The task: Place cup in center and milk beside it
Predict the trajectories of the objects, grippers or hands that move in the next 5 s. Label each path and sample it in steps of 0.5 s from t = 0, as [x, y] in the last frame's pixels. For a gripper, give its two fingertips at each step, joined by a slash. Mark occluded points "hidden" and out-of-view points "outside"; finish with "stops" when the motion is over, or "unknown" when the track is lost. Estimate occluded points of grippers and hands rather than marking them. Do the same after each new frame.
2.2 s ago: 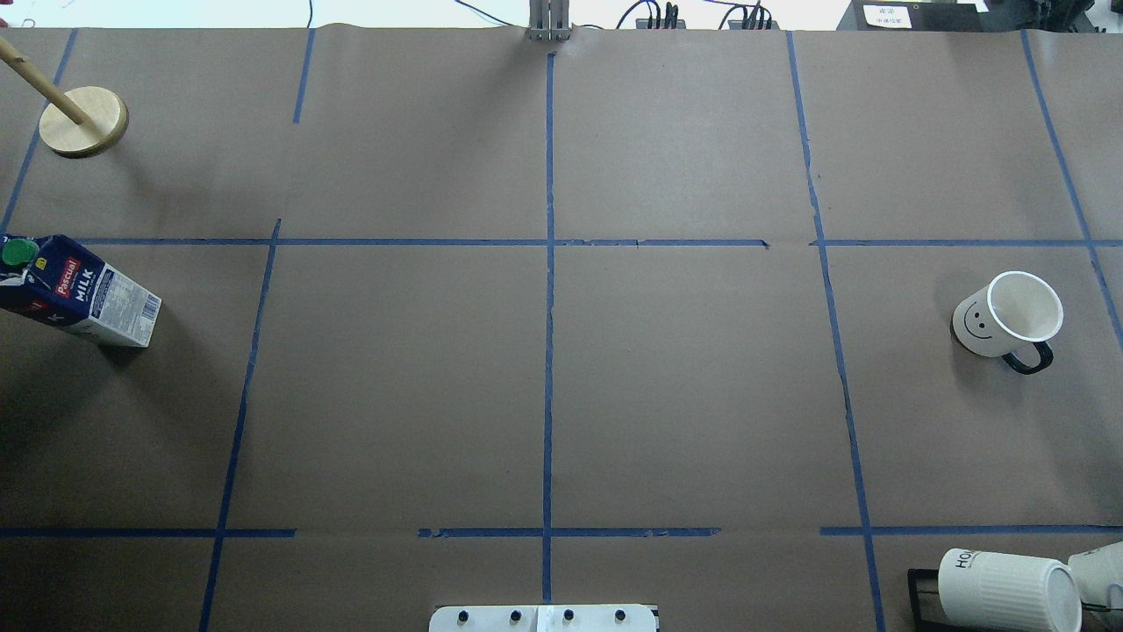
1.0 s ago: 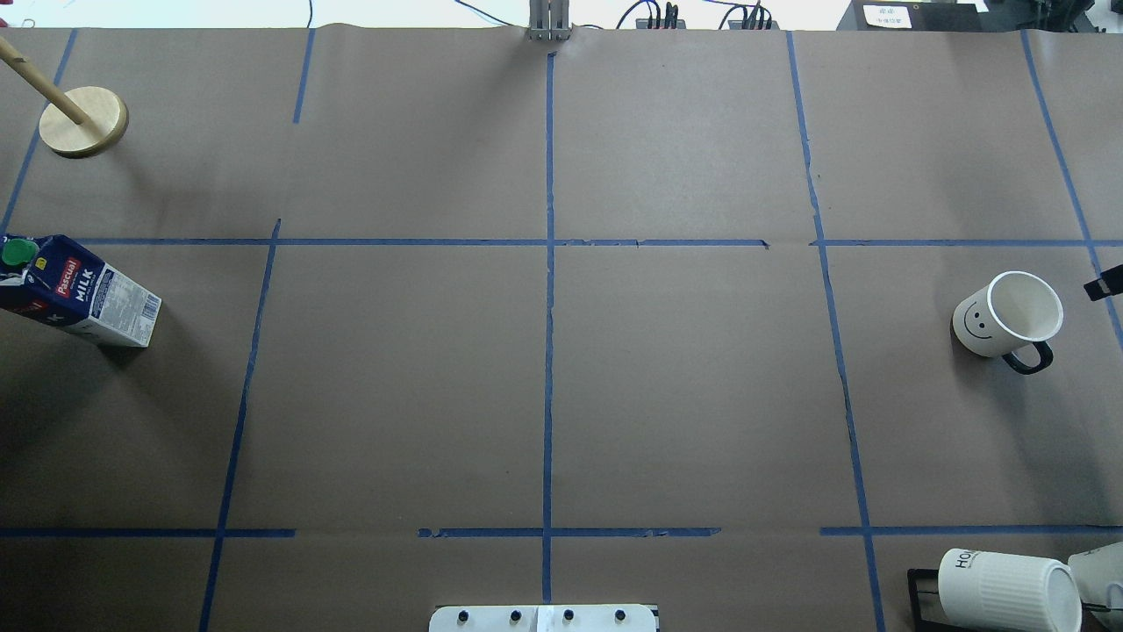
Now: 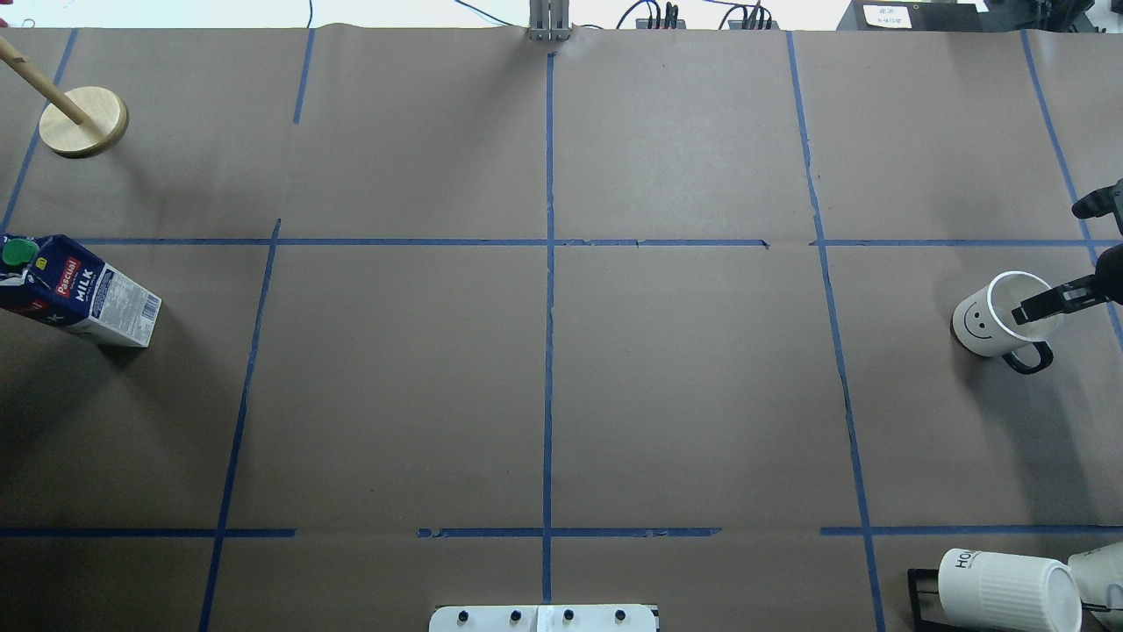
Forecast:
white smiley mug with black handle: [1007, 318] [1007, 317] [995, 312] [822, 271] [671, 251] [583, 266] [577, 280] stops
robot's right gripper: [997, 326]/[1044, 312] [1004, 327]/[1020, 322] [976, 299]/[978, 298] [850, 249]/[853, 248] [678, 262]/[681, 262] [601, 284]/[604, 285] [594, 300]/[598, 301] [577, 285]/[612, 291] [612, 217]/[683, 228] [810, 145]/[883, 144] [1064, 167]/outside

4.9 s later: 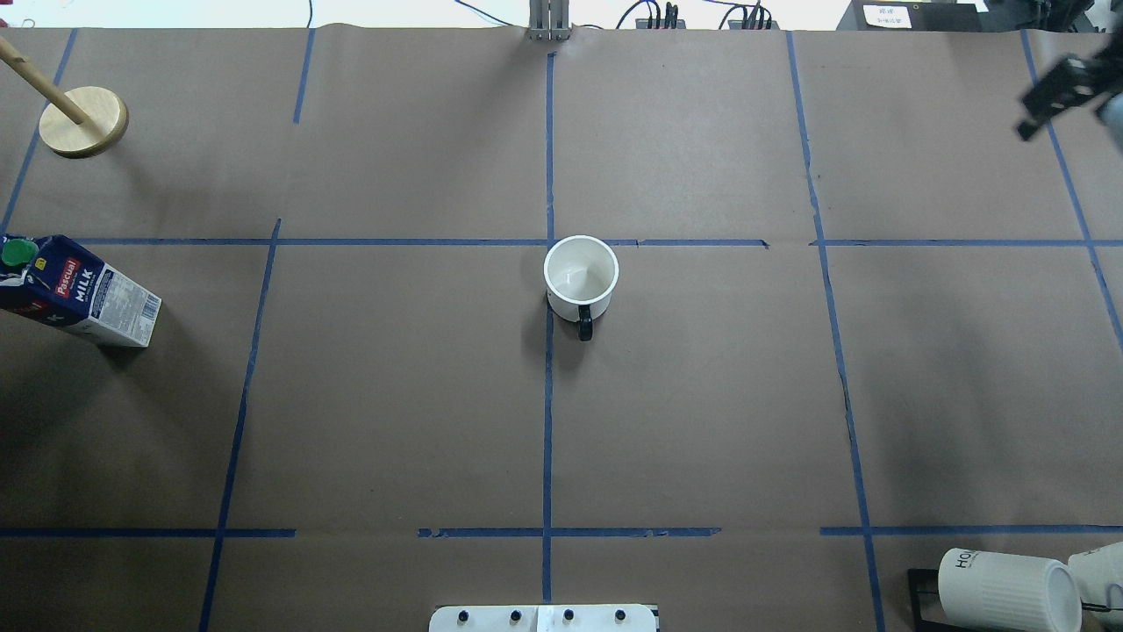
blue milk carton with green cap: [79, 291] [79, 291] [79, 291] [79, 291] [79, 291] [79, 291] [82, 287] [137, 235] [343, 245] [451, 255] [478, 256]
robot's left gripper: outside outside outside outside/[33, 240] outside/[60, 260] [9, 262]/[76, 269] [50, 255]/[82, 259] [131, 198]/[162, 200] [349, 216]/[381, 214] [466, 234]/[498, 233] [497, 236]/[528, 235]
robot's right gripper: [1007, 147]/[1072, 133] outside outside outside outside stops

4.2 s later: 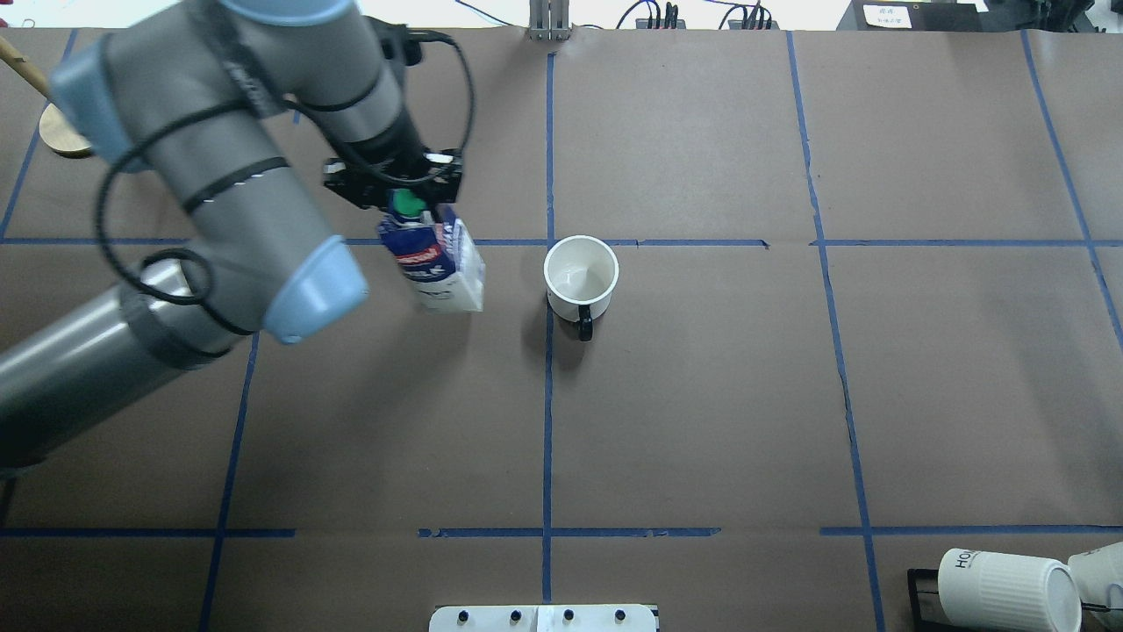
blue milk carton with green cap: [433, 255] [460, 256] [487, 257] [514, 258] stops
robot's left gripper: [407, 221]/[439, 218] [483, 237]/[515, 235] [496, 235]/[529, 234] [477, 223]/[543, 220] [398, 171]/[476, 172] [160, 149]/[232, 165] outside outside outside stops

